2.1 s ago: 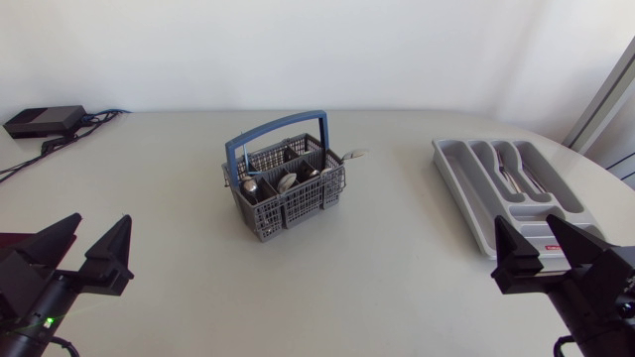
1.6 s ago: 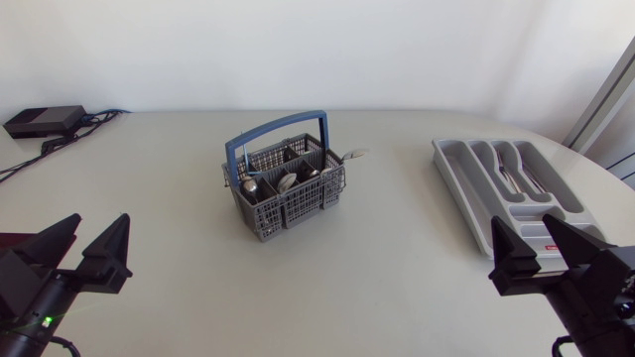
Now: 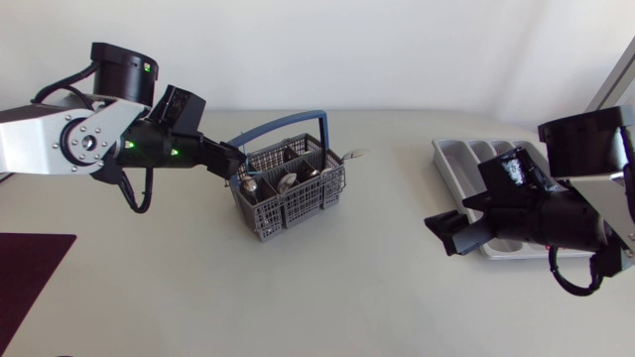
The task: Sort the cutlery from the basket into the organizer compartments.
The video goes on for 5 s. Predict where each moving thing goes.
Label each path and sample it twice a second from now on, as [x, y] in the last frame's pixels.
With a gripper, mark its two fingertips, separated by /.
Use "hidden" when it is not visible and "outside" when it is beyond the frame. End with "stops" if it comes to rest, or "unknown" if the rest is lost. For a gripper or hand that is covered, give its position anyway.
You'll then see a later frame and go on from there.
gray cutlery basket with blue handle: [285, 182] [283, 180] [272, 216] [267, 221] [267, 221] [273, 216] [297, 206] [313, 201] [320, 200] stops
large metal spoon: [293, 191] [291, 189] [284, 230] [280, 237] [280, 237] [281, 233] [300, 223] [307, 217] [306, 216] [306, 216] hidden
large metal spoon: [334, 169] [332, 166] [328, 195] [325, 202] [325, 202] [330, 202] [350, 202] [358, 207] [361, 215] stops
small metal spoon: [320, 181] [319, 178] [314, 210] [311, 216] [311, 216] [315, 215] [338, 211] [351, 212] [356, 218] stops
robot's left gripper: [220, 154]/[248, 166] [236, 170]/[241, 172] [218, 211]/[224, 215] [184, 204]/[207, 230] [176, 237]/[181, 244] [210, 226]/[211, 227] [237, 208]/[237, 209] [258, 194]/[258, 194] [264, 189]/[264, 189] [218, 169]/[226, 178] [260, 200]/[270, 217]
robot's right gripper: [423, 225]/[463, 206] [409, 228]/[448, 205] [405, 229]/[444, 205] [394, 231]/[430, 207] [388, 225]/[422, 203] [375, 201]/[407, 189] [371, 186]/[378, 186] [371, 203]/[375, 203] [386, 208]/[391, 208] [407, 203]/[430, 198] [412, 211]/[440, 203]

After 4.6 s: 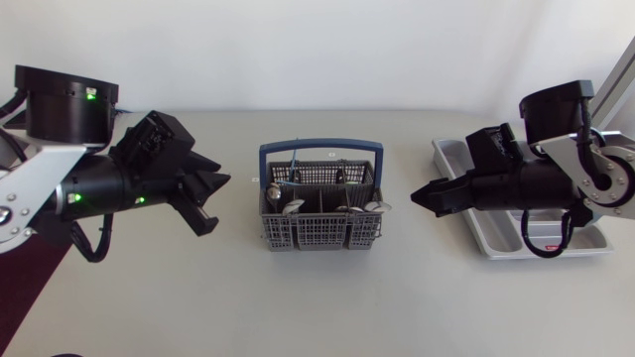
large metal spoon: [306, 216] hidden hidden hidden hidden hidden hidden [293, 151] [316, 159] [332, 160] [323, 152]
robot's left gripper: [221, 175]/[231, 187] [266, 207]/[274, 225] [278, 218]/[286, 236] [285, 207]/[293, 222] [293, 201]/[297, 207] [299, 195]/[299, 195] [287, 159]/[288, 160] [266, 116]/[267, 117] [303, 145]/[304, 145] [307, 134]/[308, 135] [280, 121]/[281, 121]
robot's right gripper: [410, 200]/[435, 194] [412, 214]/[440, 206] [415, 215]/[443, 205] [415, 216]/[443, 205] [415, 216]/[443, 206] [413, 217]/[440, 206] [404, 225]/[432, 211] [394, 221]/[424, 199] [361, 196]/[397, 161] [356, 200]/[393, 162] [345, 214]/[383, 170]

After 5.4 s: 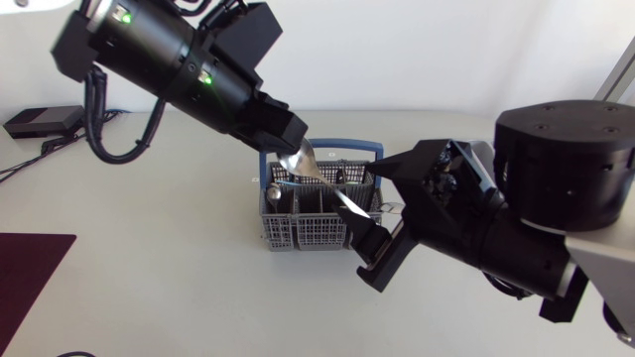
large metal spoon: [328, 184] [346, 202] [346, 202] [347, 203] [360, 208] [392, 220] [458, 210] [506, 197] [512, 185] [509, 172] [506, 165]
robot's left gripper: [295, 159]/[296, 160] [308, 173]/[308, 173] [308, 173]/[309, 173] [308, 173]/[309, 173] [305, 172]/[318, 178] [307, 128]/[337, 138] [308, 125]/[338, 139] [359, 181]/[380, 216] [375, 203]/[387, 240] [382, 202]/[393, 238] [389, 186]/[399, 217]
robot's right gripper: [331, 211]/[367, 169] [330, 208]/[347, 185] [332, 204]/[340, 194] [335, 203]/[338, 200] [337, 208]/[339, 206] [370, 230]/[371, 228] [459, 200]/[461, 199] [500, 193]/[501, 192] [497, 188]/[499, 188] [499, 171]/[500, 171] [497, 165]/[498, 165]

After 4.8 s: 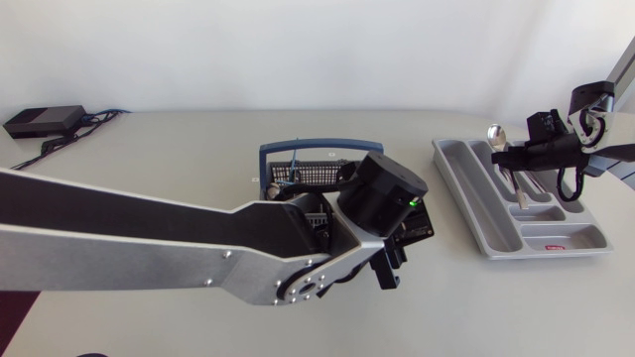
large metal spoon: [507, 165] [504, 166] [504, 162] [498, 162] [494, 165] [491, 167] [492, 170] [491, 172] [491, 173] hidden hidden
large metal spoon: hidden hidden hidden hidden hidden hidden hidden [341, 166] [339, 162] [344, 181] [348, 181]
robot's left gripper: [382, 200]/[392, 234] [390, 195]/[397, 217] [396, 201]/[397, 205] [389, 200]/[389, 201] [381, 160]/[381, 161] [380, 143]/[380, 144] [367, 141]/[368, 142] [347, 136]/[348, 137] [325, 120]/[326, 121] [328, 137]/[328, 137] [329, 141]/[330, 141]
robot's right gripper: [498, 166]/[500, 166] [496, 167]/[497, 167] [497, 163]/[498, 163] [492, 161]/[494, 161] [485, 169]/[487, 169] [484, 168]/[486, 168] [482, 170]/[486, 170] [484, 154]/[512, 151] [429, 153]/[461, 138] [363, 174]/[394, 152] [335, 184]/[361, 164]

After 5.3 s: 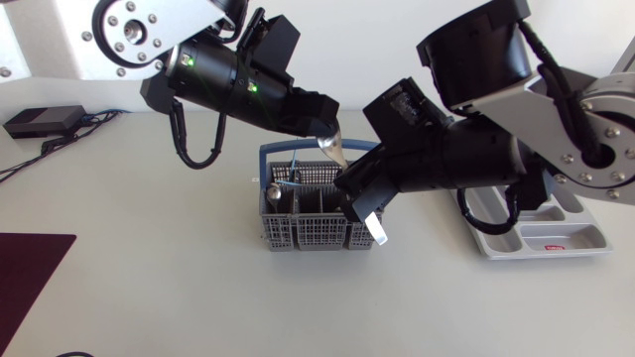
large metal spoon: [350, 181] [350, 182] [350, 183] [358, 188] [438, 185] [496, 185] [507, 165] [500, 160] [495, 166] [493, 172] [492, 172]
robot's left gripper: [331, 140]/[332, 140] [331, 141]/[331, 142] [330, 142]/[333, 143] [321, 108]/[348, 111] [284, 54]/[315, 59] [306, 125]/[331, 153] [331, 168]/[348, 203] [337, 182]/[348, 218] [337, 189]/[346, 225] [347, 194]/[355, 230] [350, 206]/[356, 238]
robot's right gripper: [334, 186]/[351, 171] [339, 181]/[345, 176] [341, 180]/[344, 177] [341, 195]/[344, 193] [435, 183]/[438, 182] [492, 184]/[495, 183] [503, 165]/[506, 165] [498, 154]/[500, 154] [490, 171]/[493, 171] [485, 173]/[511, 171] [457, 186]/[488, 176]

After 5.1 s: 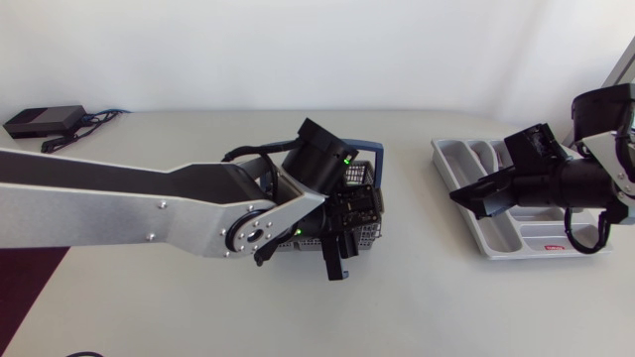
small metal spoon: hidden hidden hidden hidden hidden hidden hidden [363, 189] [364, 191] [374, 200] [385, 209]
robot's left gripper: [351, 208]/[355, 238] [352, 200]/[355, 225] [354, 194]/[358, 216] [358, 193]/[361, 214] [358, 203]/[359, 215] [358, 212]/[358, 215] [359, 207]/[359, 207] [357, 174]/[357, 174] [351, 176]/[351, 177] [364, 194]/[364, 194] [368, 195]/[368, 195]
robot's right gripper: [448, 197]/[478, 184] [419, 257]/[444, 226] [412, 268]/[436, 234] [411, 274]/[434, 239] [408, 274]/[430, 237] [405, 279]/[428, 242] [403, 281]/[425, 243] [404, 268]/[429, 227] [381, 245]/[410, 203] [372, 223]/[393, 196] [373, 215]/[379, 207]

